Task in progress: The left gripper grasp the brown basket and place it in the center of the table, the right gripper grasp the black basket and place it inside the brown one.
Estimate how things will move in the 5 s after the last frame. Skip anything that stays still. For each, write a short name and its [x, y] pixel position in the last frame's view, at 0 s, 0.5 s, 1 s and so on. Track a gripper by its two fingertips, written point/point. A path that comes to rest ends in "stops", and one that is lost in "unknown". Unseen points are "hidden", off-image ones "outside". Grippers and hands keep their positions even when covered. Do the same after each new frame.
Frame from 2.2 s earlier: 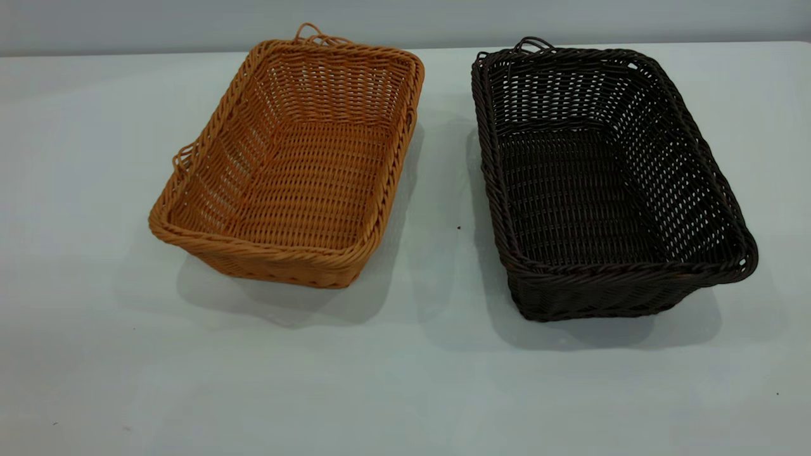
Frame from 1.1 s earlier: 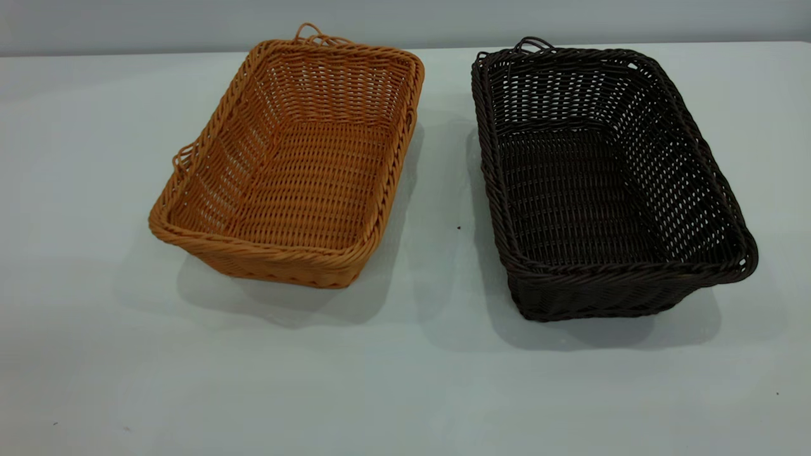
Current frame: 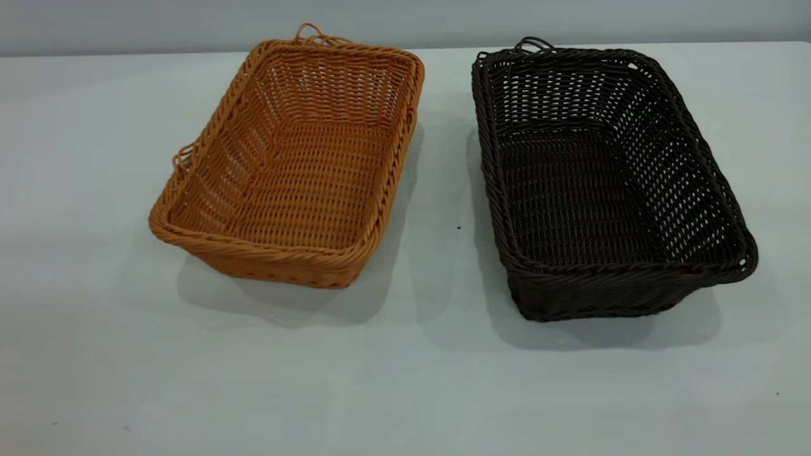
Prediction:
brown wicker basket: [295, 165] [295, 165] [295, 165] [295, 165] [295, 165] [295, 165] [295, 165] [295, 165] [297, 165] [302, 165] [349, 186]
black wicker basket: [602, 184] [602, 184] [602, 184] [602, 184] [602, 184] [602, 184] [602, 184] [600, 181] [601, 163] [604, 134] [604, 54]
robot's left gripper: outside outside outside outside outside outside/[0, 57] [120, 85]/[176, 85] [209, 159]/[256, 163] [228, 170]/[247, 172] [228, 164]/[234, 165] [297, 129]/[299, 134]
robot's right gripper: outside outside [605, 249]/[669, 302] [522, 247]/[562, 314] [564, 261]/[596, 323] [583, 267]/[610, 324] [595, 261]/[617, 311] [599, 262]/[620, 310] [616, 279]/[620, 288] [653, 221]/[657, 228] [662, 95]/[668, 102]

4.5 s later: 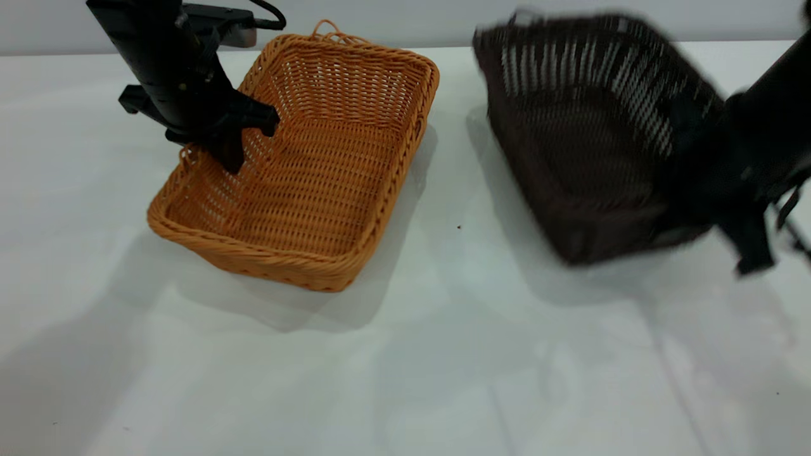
brown wicker basket: [300, 165] [347, 185] [372, 197] [381, 203] [387, 206] [387, 206] [389, 207] stops
black wicker basket: [604, 137] [604, 58] [620, 19] [651, 11] [615, 20] [436, 62] [389, 107] [393, 153] [394, 167] stops
robot's left gripper: [228, 164]/[234, 166] [293, 128]/[295, 133] [375, 148]/[375, 155] [382, 133]/[384, 159] [362, 14]/[364, 63] outside outside outside outside outside outside
robot's right gripper: [650, 228]/[654, 236] [660, 96]/[666, 104] [701, 52]/[707, 59] [697, 44]/[703, 52] outside/[772, 4] [601, 73]/[608, 79] [513, 154]/[522, 156] [540, 168]/[549, 170] [523, 164]/[570, 169] [637, 35]/[698, 28] outside

